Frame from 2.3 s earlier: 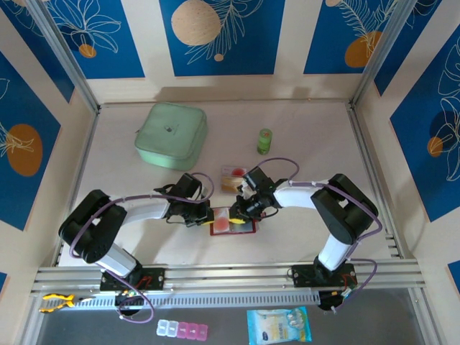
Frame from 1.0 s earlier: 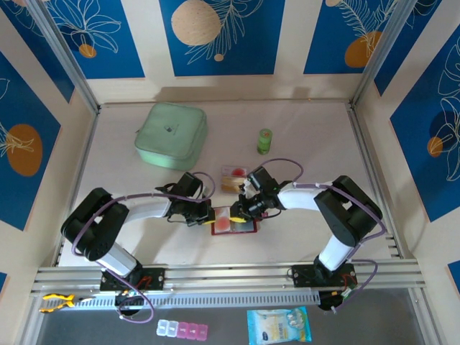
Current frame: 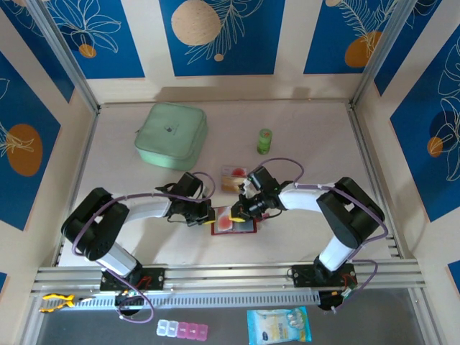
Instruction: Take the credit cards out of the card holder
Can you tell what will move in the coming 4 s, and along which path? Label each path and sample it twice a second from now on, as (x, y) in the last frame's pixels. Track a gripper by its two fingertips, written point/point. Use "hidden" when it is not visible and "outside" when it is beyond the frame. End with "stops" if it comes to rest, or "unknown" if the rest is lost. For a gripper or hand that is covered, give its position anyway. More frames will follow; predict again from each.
red and white credit card: (225, 218) (233, 217) (239, 204) (239, 179) (239, 161) (238, 169) (234, 171) stops
robot's left gripper: (214, 221)/(214, 221) (214, 221)/(214, 221) (214, 219)/(215, 219) (211, 211)/(213, 211) (206, 207)/(208, 207) (202, 206)/(206, 204) (170, 199)/(192, 192) (138, 177)/(164, 174) (130, 166)/(156, 165)
robot's right gripper: (231, 217)/(232, 218) (240, 216)/(240, 217) (245, 203)/(245, 203) (245, 175)/(245, 175) (244, 161)/(244, 160) (243, 167)/(244, 163) (252, 178)/(264, 159) (278, 177)/(300, 169) (291, 163)/(314, 161)

